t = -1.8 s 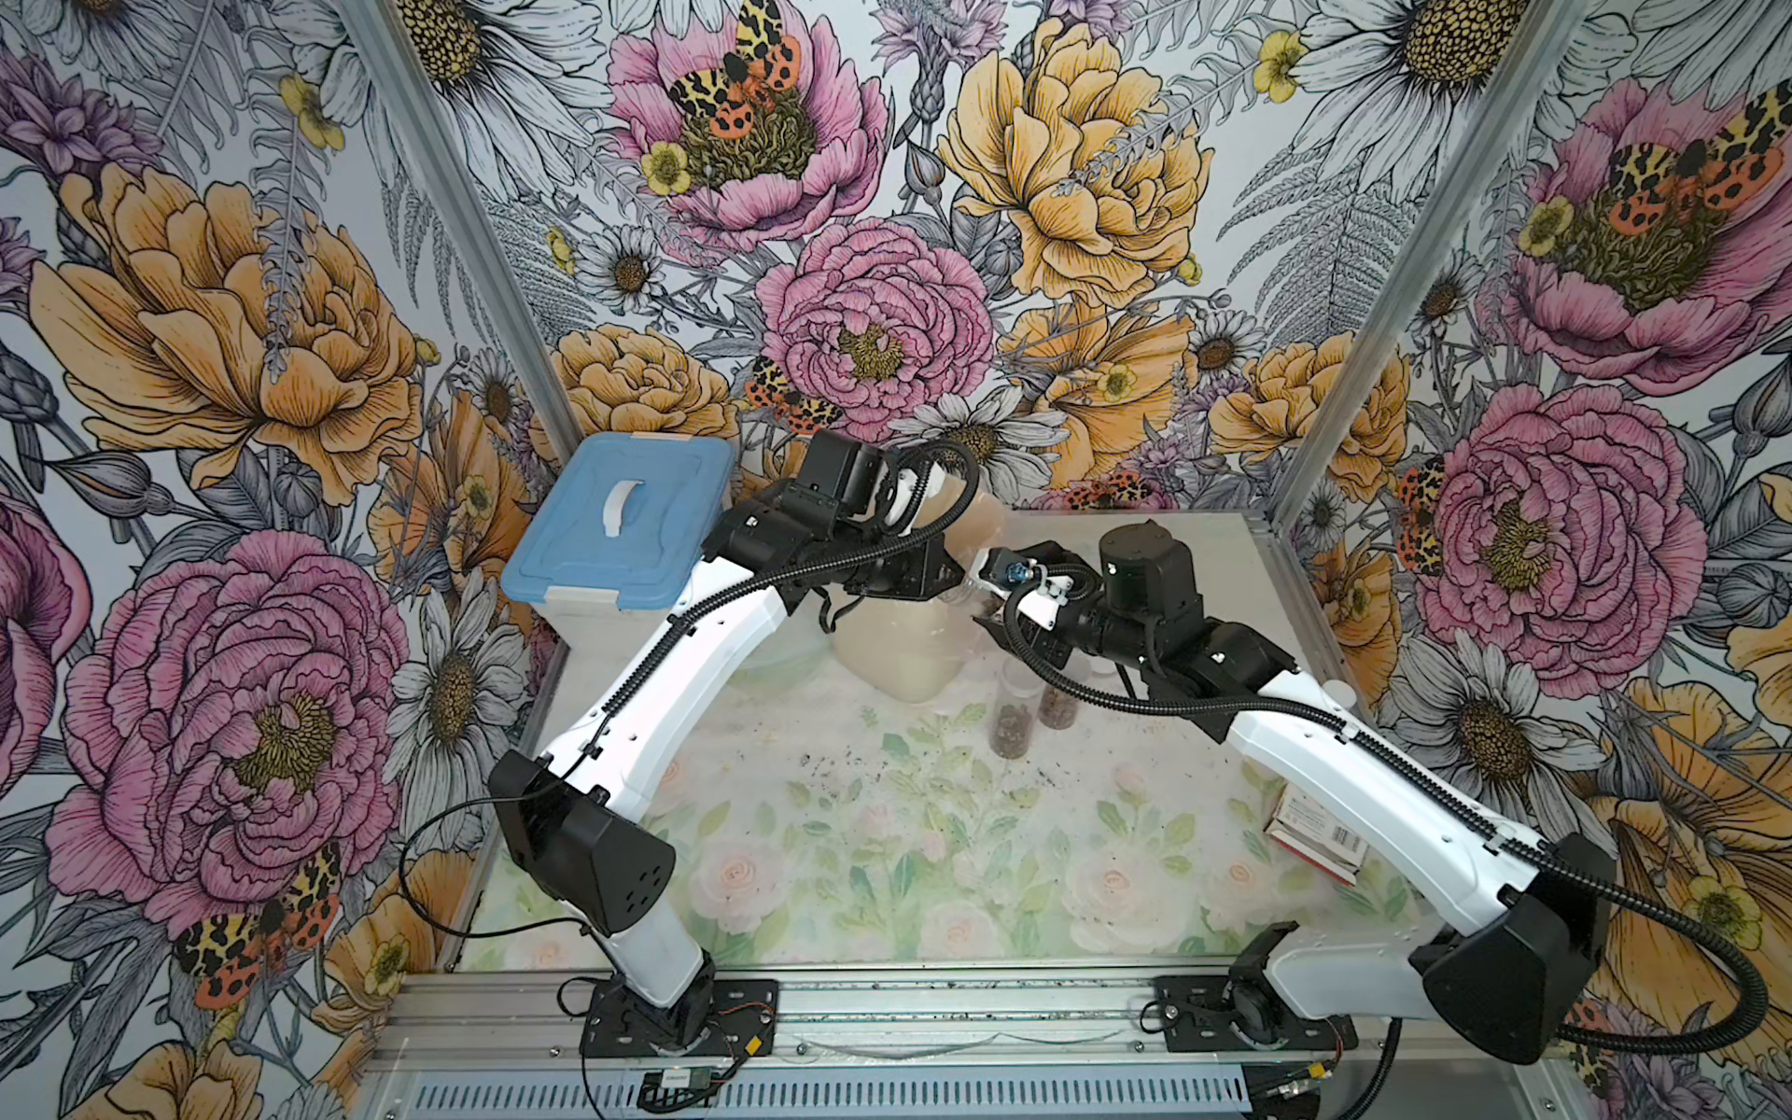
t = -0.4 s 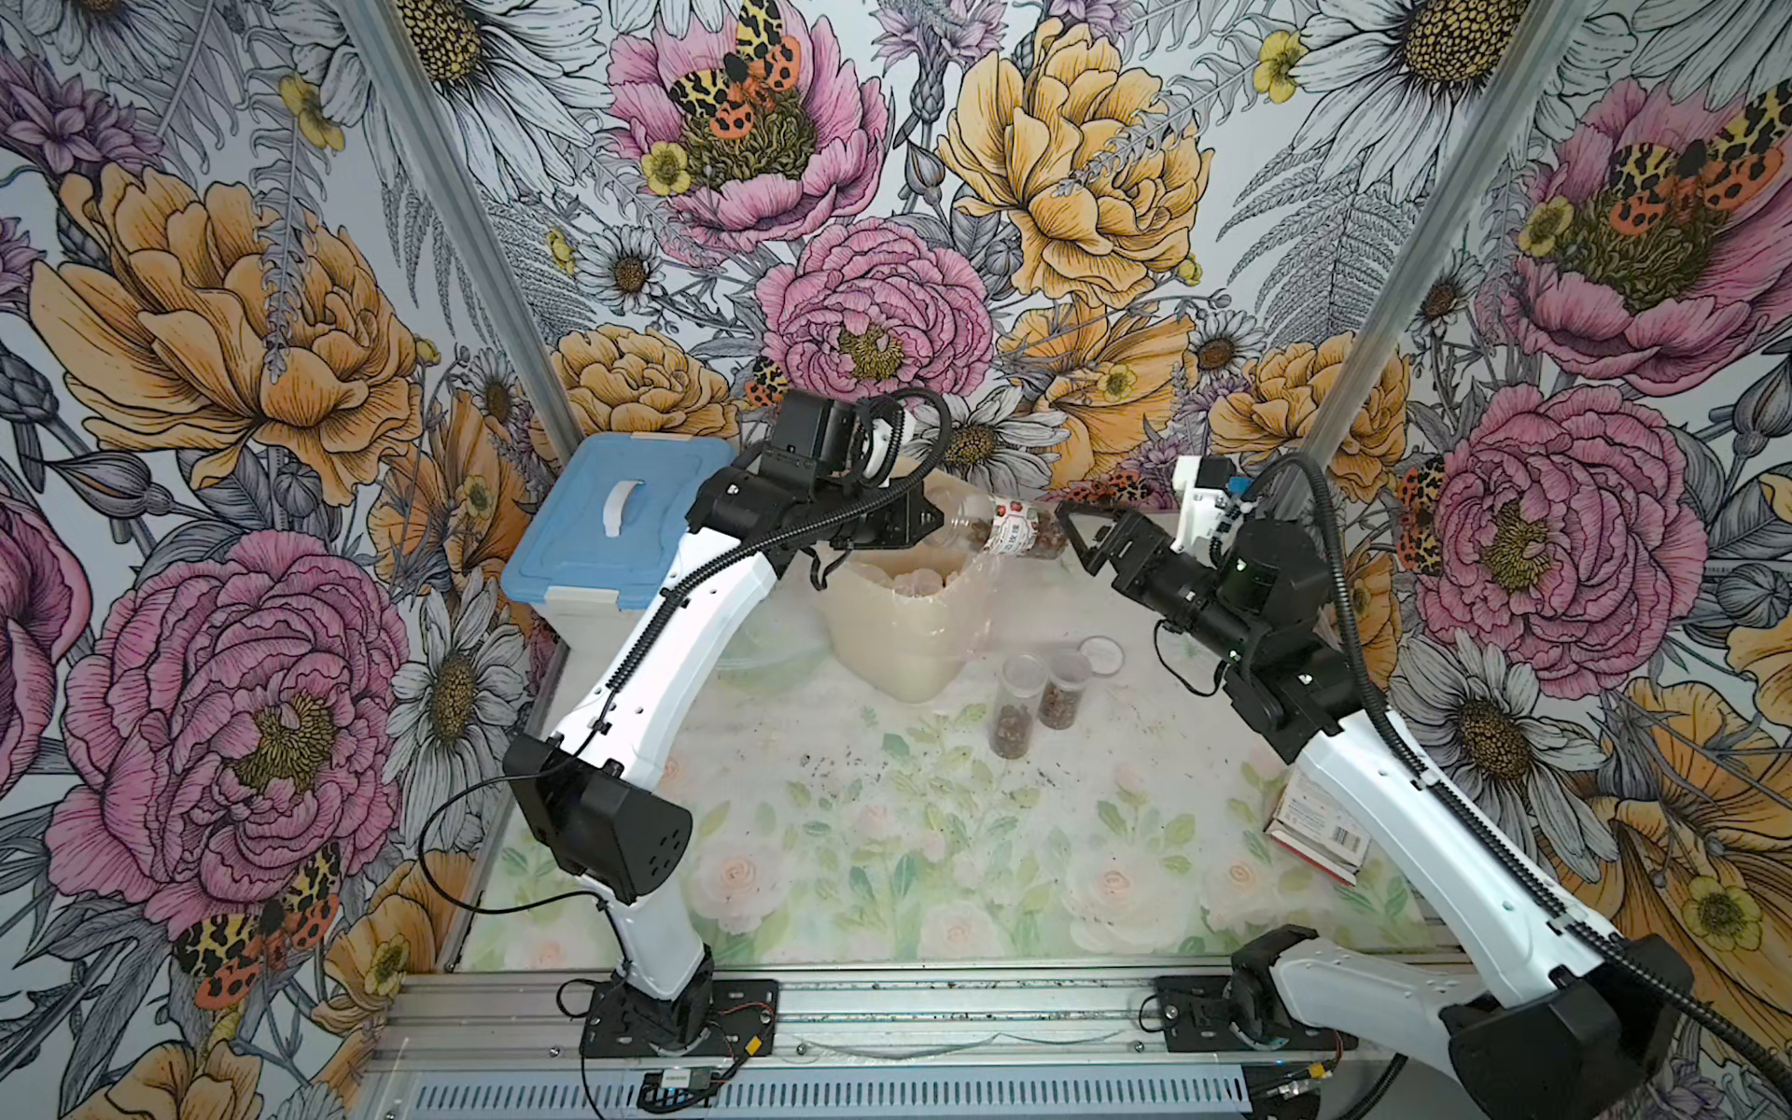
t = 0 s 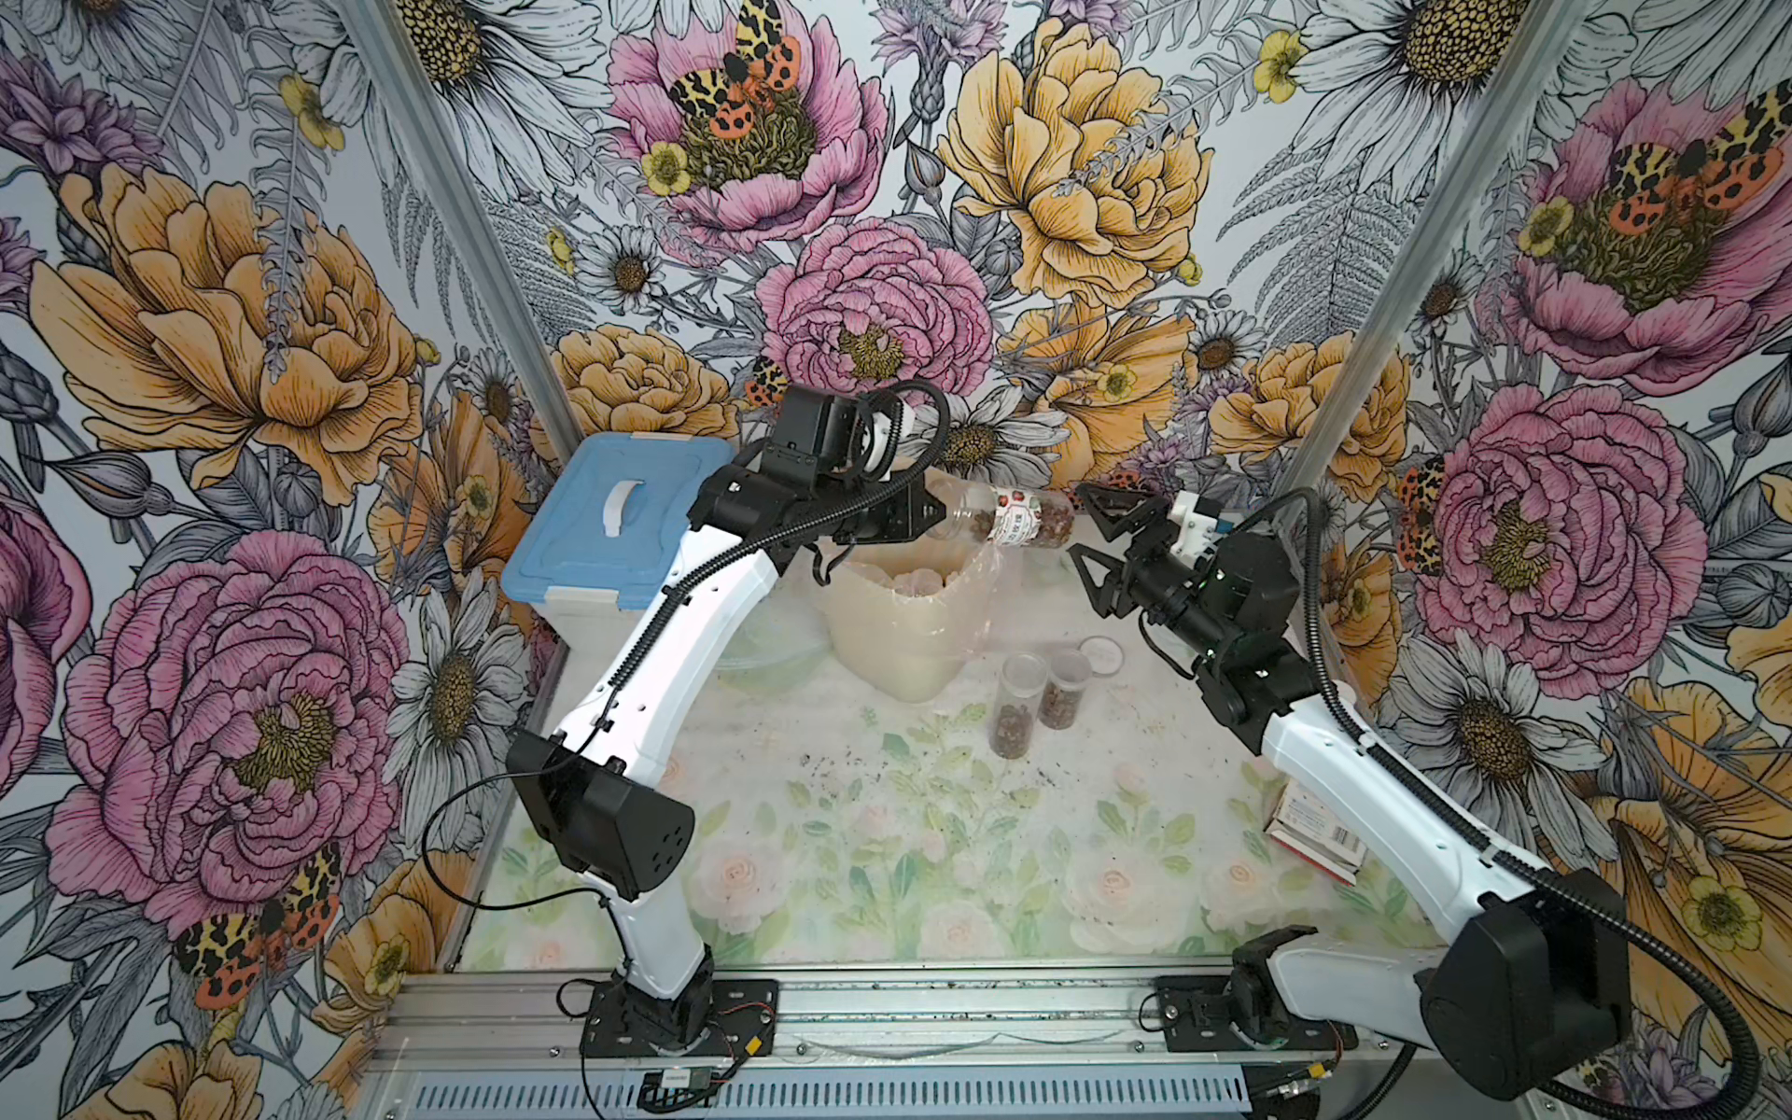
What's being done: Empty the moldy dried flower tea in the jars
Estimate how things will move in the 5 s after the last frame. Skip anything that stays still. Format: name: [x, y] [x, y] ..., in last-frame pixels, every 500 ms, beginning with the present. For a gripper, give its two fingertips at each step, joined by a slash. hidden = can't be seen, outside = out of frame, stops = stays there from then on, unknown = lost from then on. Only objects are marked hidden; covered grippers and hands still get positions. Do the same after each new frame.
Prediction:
clear jar with floral label: [1014, 515] [1022, 504] [1039, 510] [1042, 501] [1044, 499] [1040, 495] [1020, 494] [1002, 492] [988, 489] [974, 498] [959, 494]
robot's left gripper: [939, 512]/[943, 512] [949, 505]/[954, 505] [971, 510]/[975, 509] [976, 506]/[981, 506] [975, 506]/[982, 505] [935, 504]/[970, 499] [836, 550]/[891, 543] [820, 593]/[884, 589] [808, 608]/[874, 608] [798, 615]/[865, 617] [795, 618]/[862, 619]
robot's right gripper: [1079, 488]/[1070, 546] [1068, 486]/[1048, 540] [1057, 481]/[1038, 526] [1065, 475]/[1046, 509] [1066, 476]/[1049, 506] [1071, 476]/[1055, 503] [1049, 464]/[1046, 489] [1024, 468]/[1031, 489] [1005, 460]/[1018, 477] [985, 469]/[1003, 481] [960, 474]/[982, 478]

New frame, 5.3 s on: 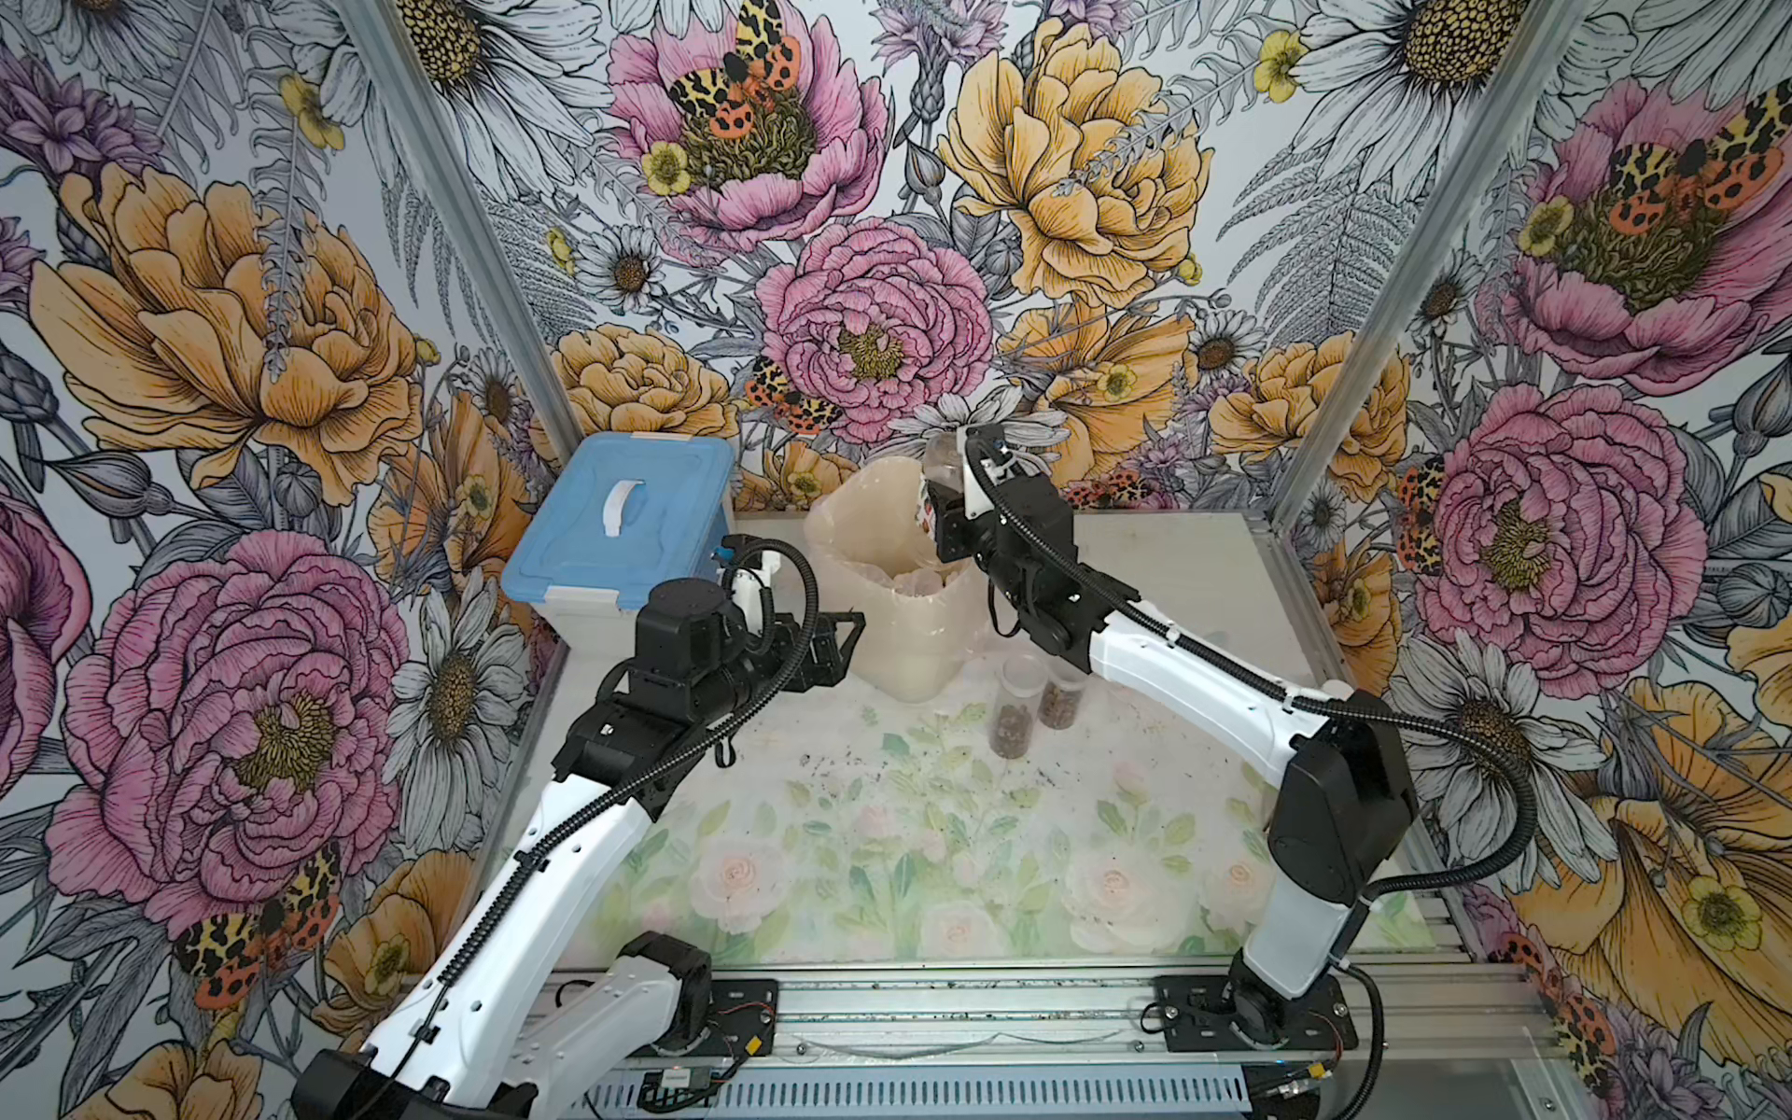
clear jar with floral label: [944, 487] [952, 487] [926, 476] [927, 475] [937, 471] [947, 467] [944, 458] [955, 433] [999, 422] [989, 453] [994, 448]
robot's left gripper: [794, 619]/[862, 620] [794, 622]/[861, 623] [793, 621]/[860, 623] [792, 620]/[858, 621] [791, 616]/[857, 617] [791, 615]/[857, 614] [791, 616]/[857, 615] [791, 600]/[853, 594] [821, 552]/[864, 526] [878, 491]/[916, 454] [911, 495]/[949, 455]
robot's right gripper: [931, 485]/[957, 479] [939, 479]/[966, 473] [944, 454]/[970, 450] [948, 453]/[974, 449] [936, 457]/[962, 450] [941, 459]/[968, 450] [949, 454]/[975, 442] [957, 415]/[985, 411] [1014, 398]/[1029, 410] [1012, 427]/[1014, 445] [1015, 424]/[1013, 443]

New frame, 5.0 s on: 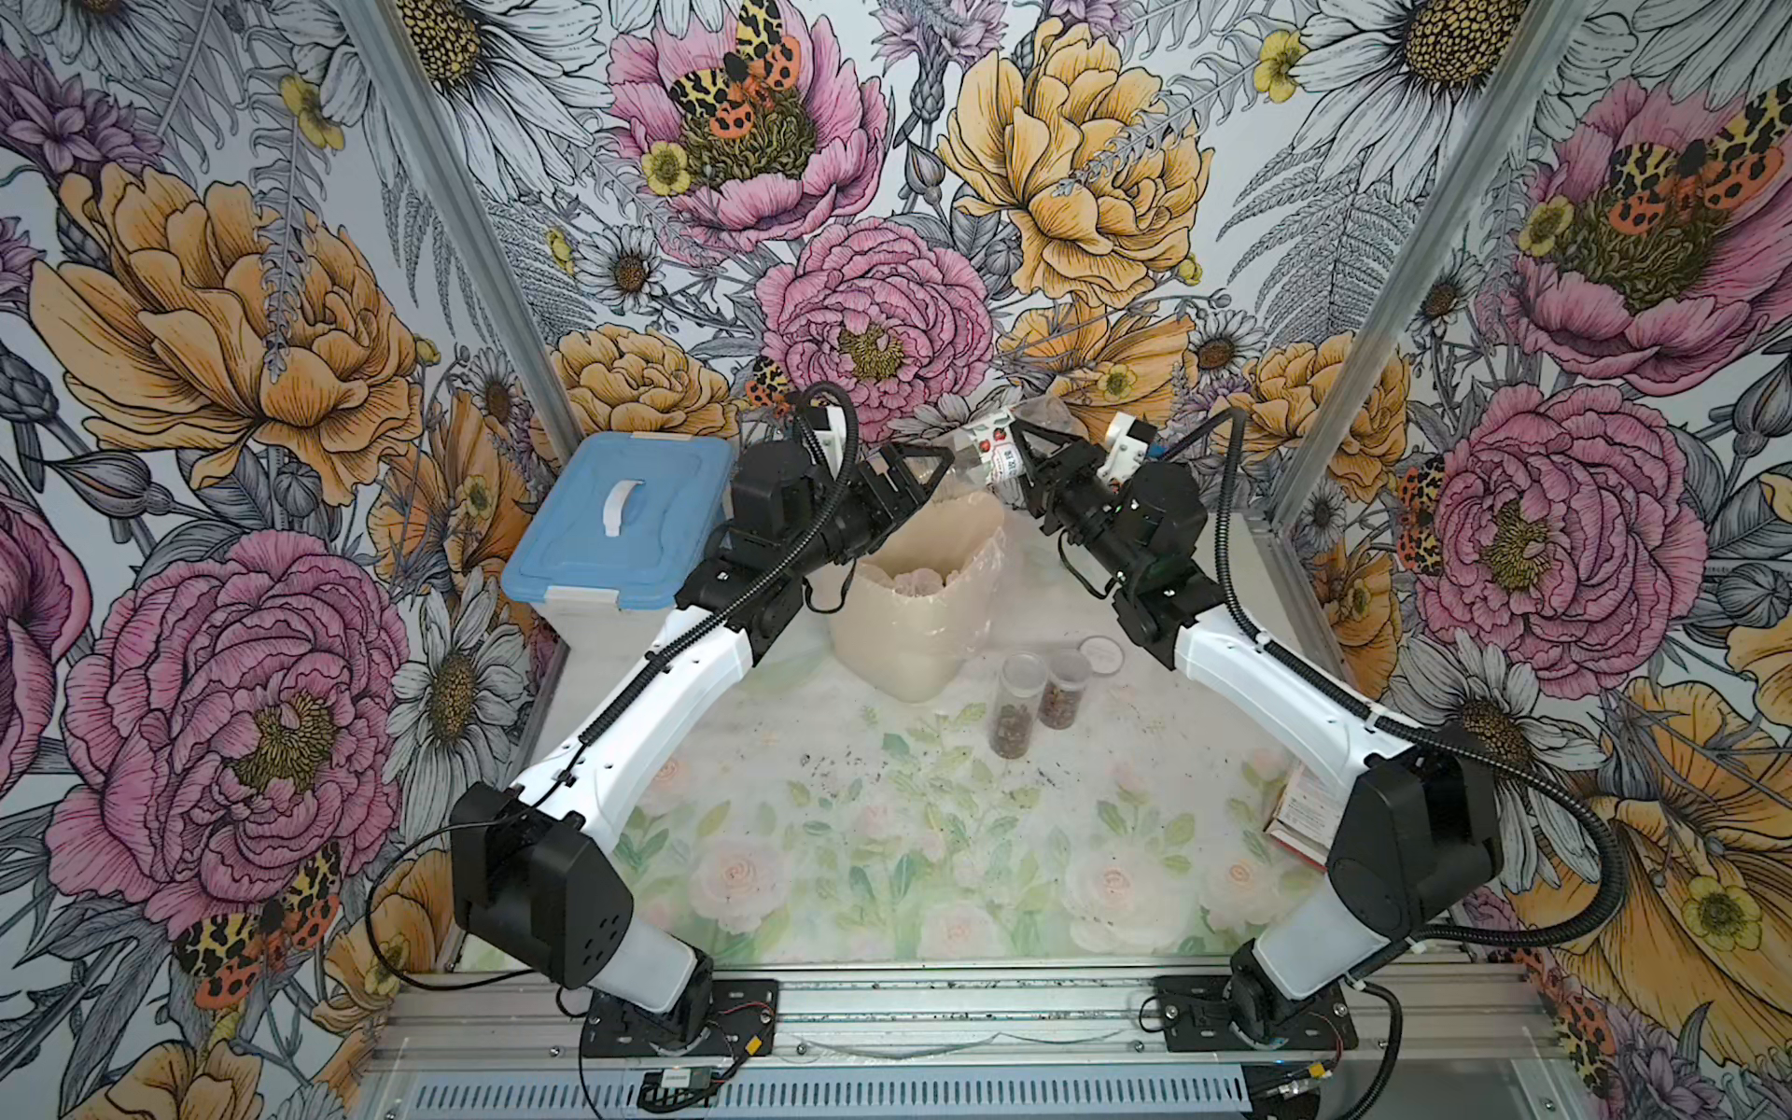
clear jar with floral label: [994, 448] [997, 451] [1001, 457] [1014, 469] [1029, 503] [1039, 556] [1073, 573] [1060, 607] [1055, 622] stops
robot's left gripper: [912, 495]/[950, 455] [943, 490]/[967, 462] [946, 494]/[971, 468] [952, 500]/[982, 479] [954, 519]/[995, 513] [969, 544]/[1012, 546] [1013, 558]/[1058, 571] [1010, 581]/[1053, 601] [1020, 595]/[1059, 621] [1020, 608]/[1055, 638] [1024, 609]/[1057, 640]
robot's right gripper: [1014, 424]/[1013, 443] [1015, 429]/[1012, 448] [1021, 434]/[1016, 460] [1037, 439]/[1032, 483] [1092, 491]/[1138, 503] [1058, 577]/[1112, 546] [1169, 555]/[1231, 569] [1151, 607]/[1173, 620] [1107, 607]/[1120, 615] [1101, 611]/[1109, 617] [1094, 618]/[1102, 624]

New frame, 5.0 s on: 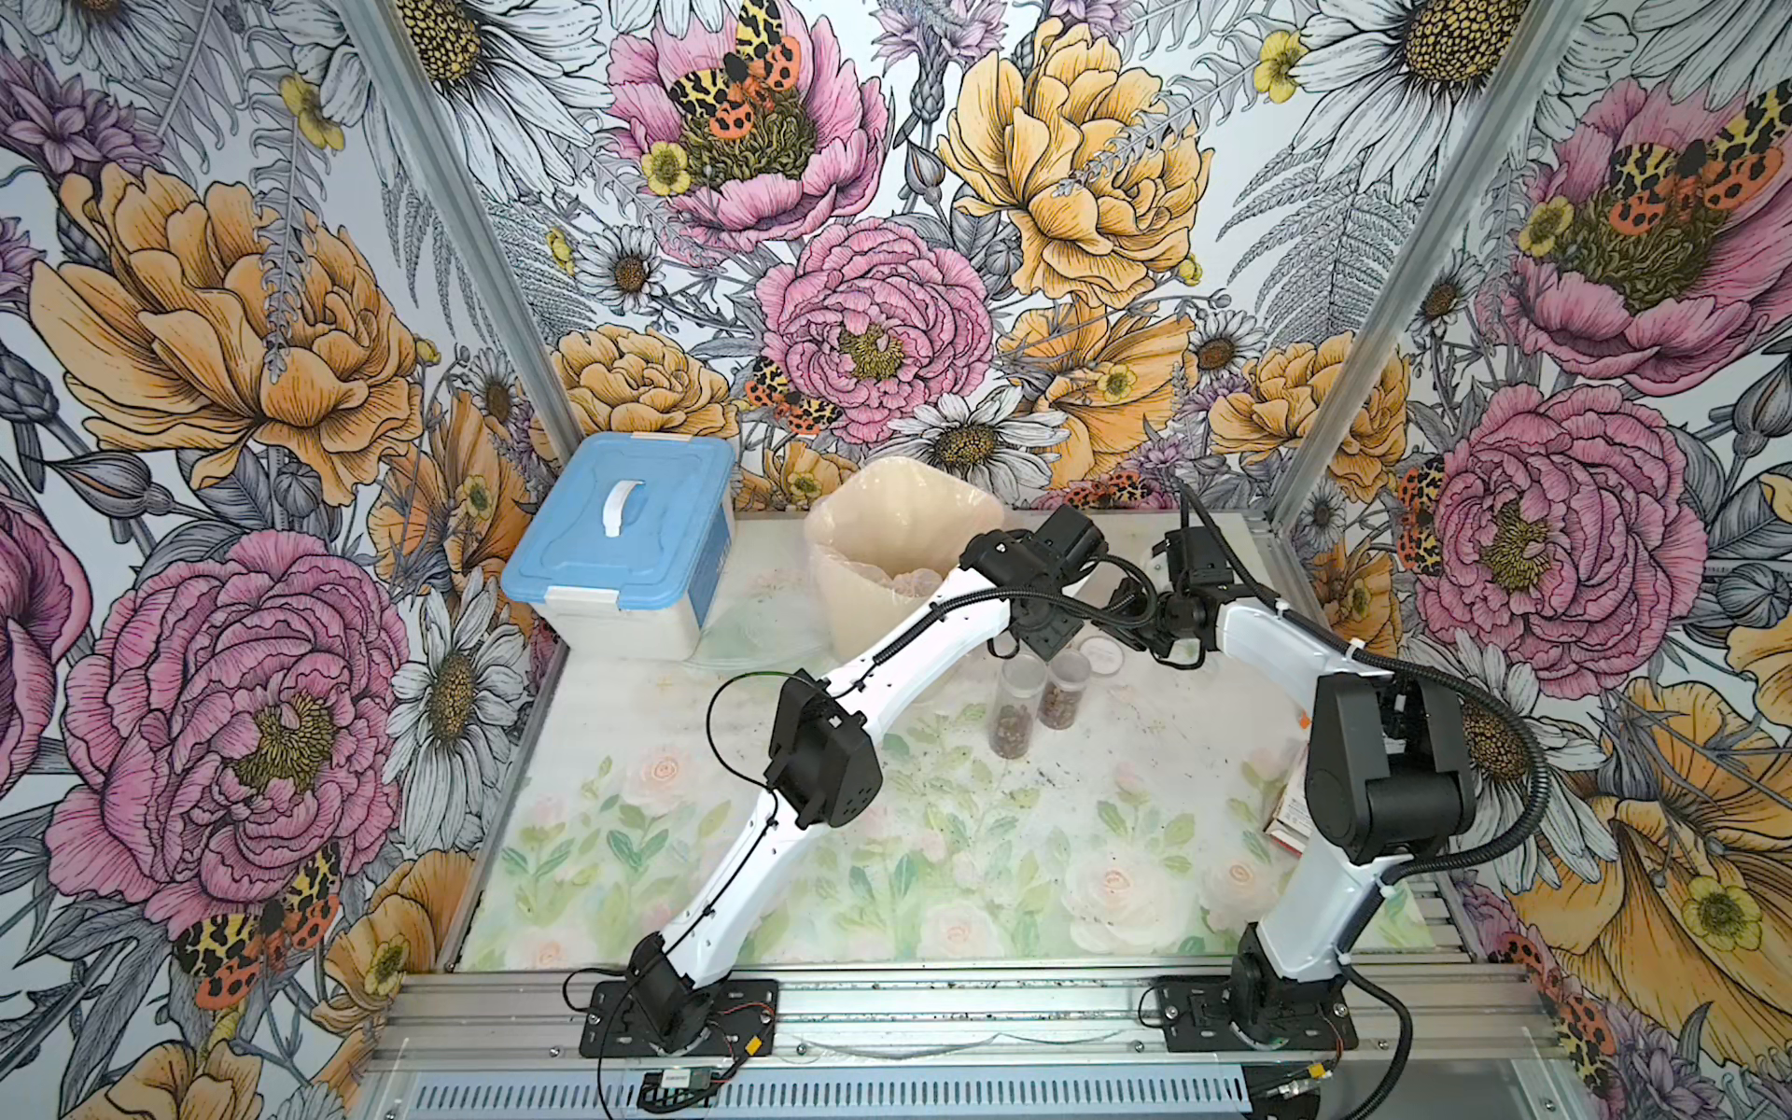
robot's left gripper: [1024, 608]/[1058, 640] [1028, 607]/[1062, 638] [1031, 604]/[1065, 635] [1038, 607]/[1076, 641] [1031, 615]/[1075, 652] [1023, 605]/[1077, 646] [1036, 563]/[1096, 604] [1059, 571]/[1121, 604] [1106, 529]/[1172, 559] [1019, 530]/[1093, 576] [884, 677]/[957, 702]
robot's right gripper: [1094, 619]/[1101, 624] [1078, 619]/[1086, 625] [1075, 618]/[1082, 624] [1068, 626]/[1075, 631] [1067, 627]/[1077, 636] [1075, 616]/[1092, 630] [1100, 586]/[1127, 609] [1119, 581]/[1150, 606] [1146, 570]/[1192, 598] [1100, 608]/[1160, 616] [1023, 650]/[1087, 631]

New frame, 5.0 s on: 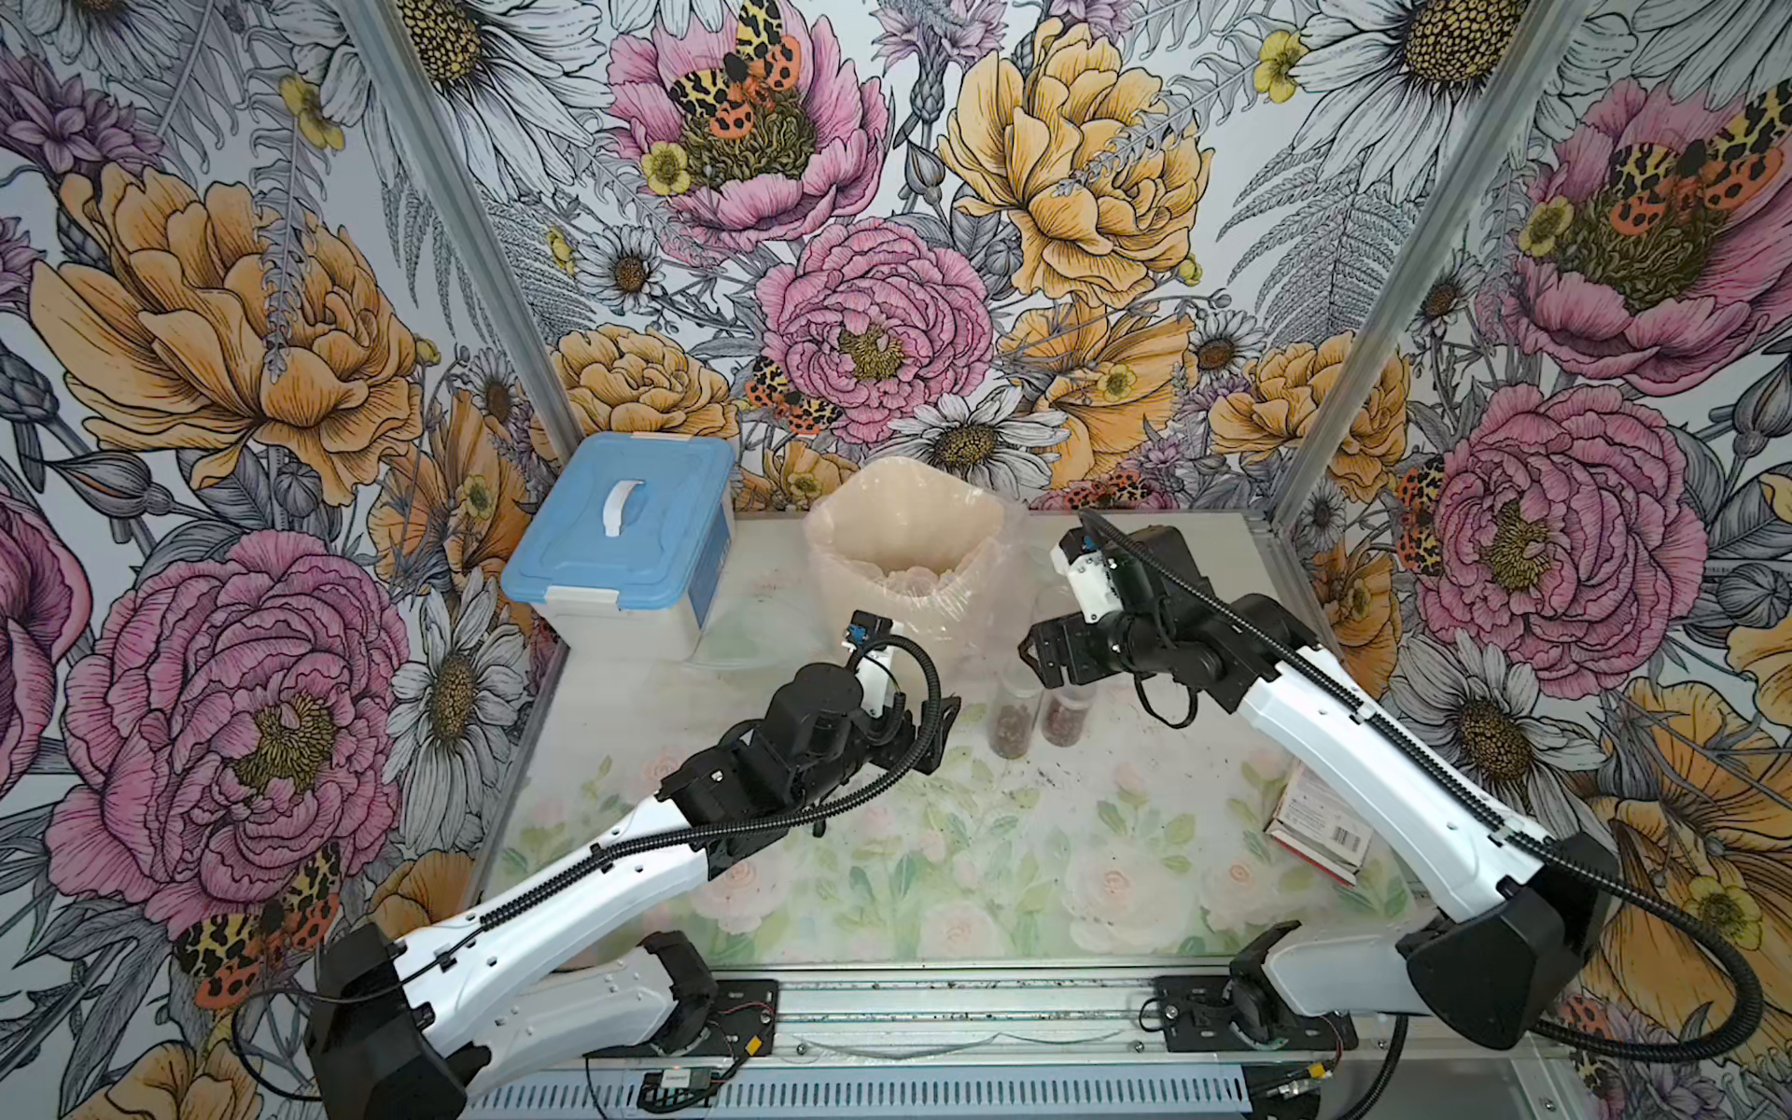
clear jar of brown dried tea: [1014, 708] [1014, 708] [1014, 708] [1014, 708] [1003, 706] [985, 719] [972, 731] [959, 736] stops
robot's left gripper: [885, 677]/[957, 702] [858, 684]/[929, 694] [862, 680]/[933, 689] [865, 683]/[936, 692] [873, 681]/[942, 695] [934, 695]/[994, 744] [953, 701]/[1008, 765] [949, 711]/[994, 767] [954, 717]/[983, 752] [948, 715]/[976, 750] [933, 712]/[960, 747]
robot's right gripper: [1023, 650]/[1087, 631] [1006, 689]/[1065, 665] [1002, 690]/[1052, 667] [1006, 687]/[1041, 670] [1004, 684]/[1039, 667] [999, 685]/[1031, 668] [994, 691]/[1024, 676] [988, 698]/[1016, 683] [988, 697]/[1015, 683] [987, 684]/[1025, 668] [989, 677]/[1033, 670]

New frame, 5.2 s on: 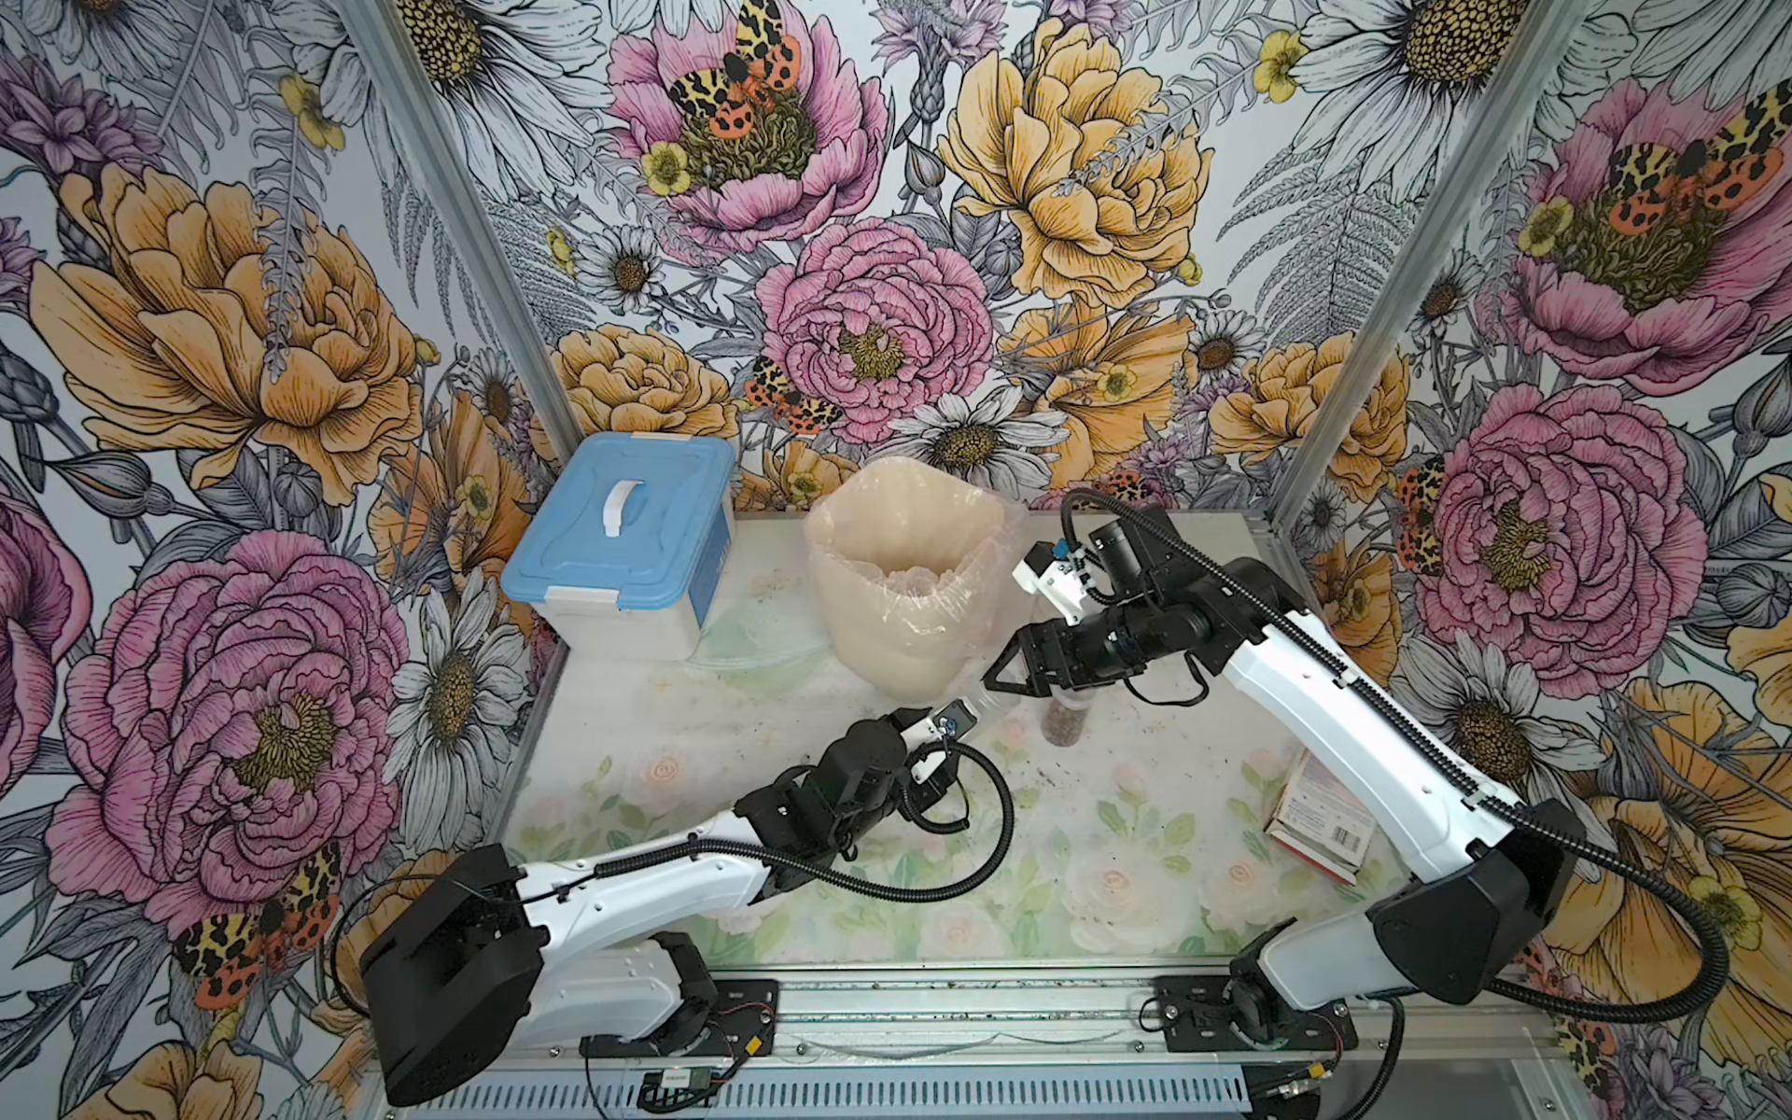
robot's left gripper: [932, 713]/[959, 748] [935, 713]/[961, 748] [947, 731]/[968, 769] [948, 747]/[965, 785] [943, 739]/[961, 776] [927, 719]/[949, 757] [918, 709]/[941, 745] [916, 706]/[939, 742] [922, 716]/[943, 754] stops
robot's right gripper: [986, 684]/[1030, 677] [983, 697]/[1012, 692] [991, 713]/[1013, 694] [993, 732]/[999, 694] [996, 739]/[1008, 676] [992, 659]/[1029, 637] [967, 680]/[1008, 677] [965, 690]/[999, 686] [971, 703]/[996, 691] [995, 719]/[1004, 678] [1004, 722]/[1011, 680]

